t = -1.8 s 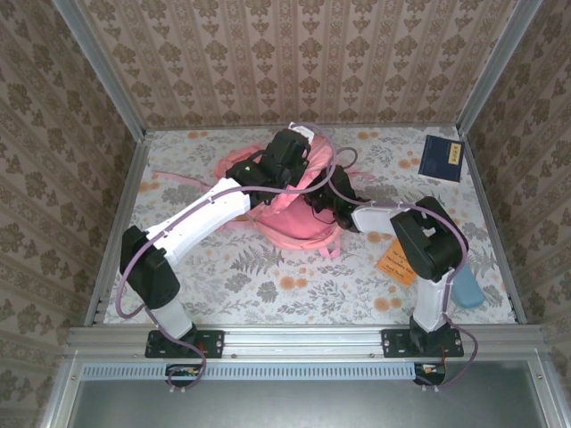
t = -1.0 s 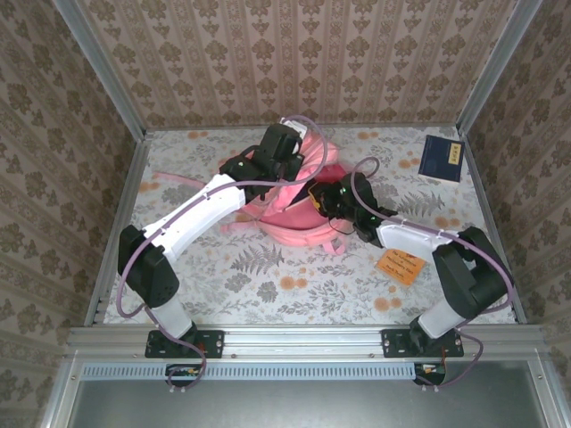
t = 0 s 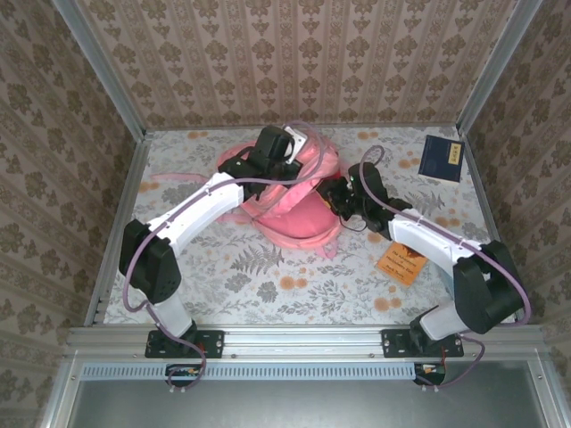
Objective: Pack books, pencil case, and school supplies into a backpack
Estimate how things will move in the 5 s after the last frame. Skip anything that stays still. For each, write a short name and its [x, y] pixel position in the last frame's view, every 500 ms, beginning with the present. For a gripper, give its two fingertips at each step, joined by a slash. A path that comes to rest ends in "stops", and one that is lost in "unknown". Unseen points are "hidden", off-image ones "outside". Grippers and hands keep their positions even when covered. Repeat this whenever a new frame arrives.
pink backpack: [281, 190] [274, 186] [269, 183] stops
navy book with yellow label: [442, 159] [442, 159] [442, 159] [442, 159] [440, 161] [429, 170] [418, 179] [383, 204] [368, 214] [366, 214] [361, 218]
robot's left gripper: [291, 160]/[291, 160] [263, 173]/[283, 179] [232, 187]/[263, 185] [220, 183]/[252, 178] [218, 185]/[249, 179] [221, 186]/[252, 180] [224, 188]/[254, 182] [228, 189]/[257, 183] [246, 191]/[274, 186] [283, 195]/[302, 194] [310, 202]/[326, 202]
robot's right gripper: [320, 187]/[324, 194] [333, 178]/[357, 186] [372, 162]/[396, 176] [406, 151]/[425, 168] [418, 148]/[434, 167] [410, 158]/[427, 176] [384, 172]/[402, 188] [346, 210]/[366, 221] [369, 200]/[388, 211] [386, 218]/[397, 223] [374, 225]/[381, 227]

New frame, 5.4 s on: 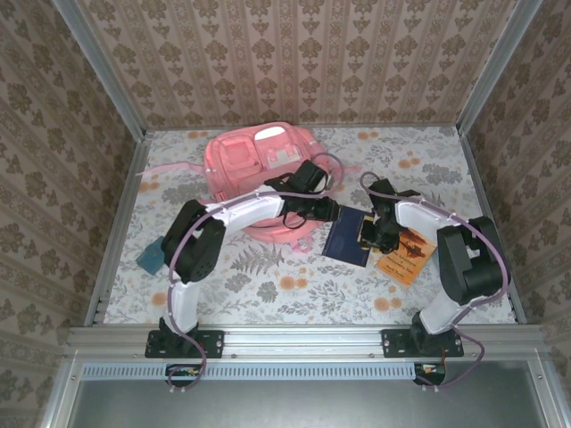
navy book with yellow label: [351, 236] [351, 237] [351, 237] [349, 236] [350, 236] [351, 232] [345, 203] [324, 200] [299, 204] [286, 207] [290, 205]
robot's left gripper: [328, 213]/[338, 214] [337, 228]/[344, 228] [336, 232]/[341, 233] [337, 232]/[338, 233] [337, 232]/[338, 232] [337, 231]/[342, 232] [308, 188]/[328, 186] [244, 196]/[265, 183] [251, 214]/[269, 203] [262, 218]/[274, 209] [273, 212]/[282, 204]
robot's right gripper: [367, 247]/[375, 249] [368, 238]/[377, 242] [368, 241]/[377, 246] [362, 237]/[369, 240] [363, 231]/[367, 233] [367, 232]/[367, 232] [361, 198]/[361, 198] [298, 182]/[298, 182] [301, 203]/[312, 205] [304, 207]/[314, 210] [307, 214]/[313, 215]

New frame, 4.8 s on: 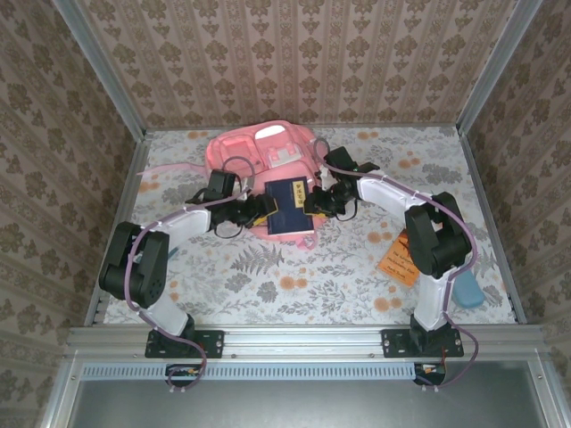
navy book with yellow label: [289, 206] [292, 204] [285, 186] [282, 169] [290, 157] [294, 151] [295, 155] [309, 164] [335, 171] [361, 179] [371, 182]
robot's left gripper: [269, 215]/[278, 207] [275, 209]/[283, 201] [279, 207]/[280, 206] [270, 172]/[271, 171] [282, 159]/[282, 158] [285, 160]/[285, 159] [284, 162]/[284, 161] [270, 187]/[282, 172] [257, 190]/[286, 188] [282, 189]/[306, 203] [283, 194]/[299, 208]
robot's right gripper: [306, 211]/[313, 213] [308, 214]/[313, 215] [313, 211]/[323, 214] [315, 181]/[328, 196] [303, 169]/[307, 189] [306, 160]/[306, 177] [311, 164]/[311, 170] [323, 176]/[324, 178] [371, 180]/[372, 181] [384, 185]/[385, 186] [383, 189]/[385, 190]

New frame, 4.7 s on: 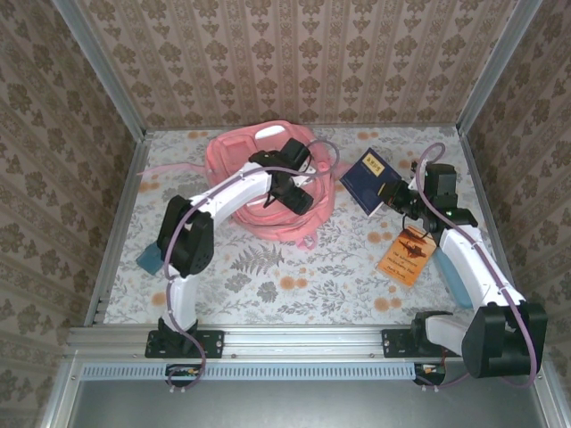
navy book with yellow label: [371, 182] [371, 182] [371, 182] [366, 185] [347, 199] [314, 199] hidden hidden [284, 188] hidden hidden
robot's left gripper: [285, 191]/[304, 205] [281, 193]/[296, 206] [287, 195]/[288, 197] [276, 164]/[277, 165] [284, 160]/[284, 160] [290, 160]/[291, 161] [290, 159]/[291, 159] [289, 159]/[290, 159] stops
robot's right gripper: [383, 189]/[385, 190] [383, 189]/[385, 190] [383, 189]/[385, 190] [383, 190]/[385, 191] [368, 207]/[369, 208] [332, 206]/[333, 207] [304, 189]/[305, 190] [292, 179]/[300, 191] [295, 187]/[299, 194] [298, 195]/[306, 206] [296, 195]/[298, 198]

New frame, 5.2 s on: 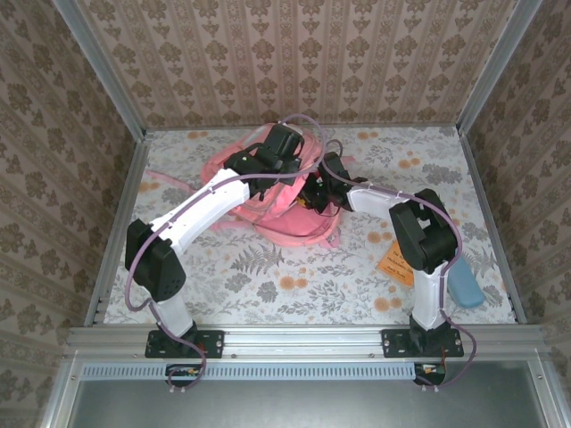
pink backpack: [273, 185] [270, 188] [260, 194] stops
orange paperback book: [408, 255] [408, 255] [408, 255] [408, 255] [359, 244] [359, 244] [359, 244] [359, 244] [357, 243] [360, 237] [345, 212]
robot's left gripper: [285, 159]/[285, 159] [284, 166]/[284, 166] [266, 189]/[279, 193] [254, 181]/[287, 188] [263, 186]/[293, 190] [324, 210]/[341, 212] [343, 229]/[351, 230] [345, 236]/[351, 237] [345, 236]/[350, 237] [341, 227]/[354, 229] [305, 190]/[329, 187]
robot's right gripper: [294, 193]/[297, 197] [315, 205]/[325, 215] [385, 221]/[407, 237] [391, 236]/[413, 251] [345, 228]/[365, 237] [371, 230]/[390, 239] [370, 242]/[382, 248] [371, 243]/[378, 247] [373, 241]/[375, 242] [376, 233]/[376, 233] [364, 210]/[365, 210]

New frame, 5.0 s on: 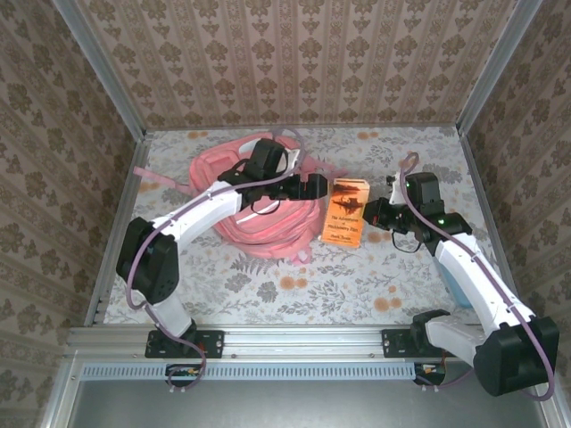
orange paperback book: [345, 212] [328, 199] [317, 182] [305, 166] [294, 150] [294, 154] [300, 166] [333, 171] [352, 172] [358, 172] [358, 176]
robot's left gripper: [305, 190]/[329, 188] [323, 193]/[336, 189] [321, 189]/[323, 187] [288, 159]/[291, 156] [288, 146]/[289, 143] [286, 151]/[287, 148] [282, 163]/[285, 150] [239, 190]/[260, 174] [250, 199]/[279, 199] [279, 205]/[296, 217] [275, 206]/[289, 219]
robot's right gripper: [364, 210]/[364, 210] [348, 196]/[348, 196] [346, 193]/[356, 199] [328, 184]/[337, 201] [309, 164]/[310, 185] [311, 157]/[309, 173] [311, 173]/[311, 177] [341, 178]/[344, 181] [362, 179]/[365, 182] [366, 179]/[370, 183] [367, 182]/[370, 186]

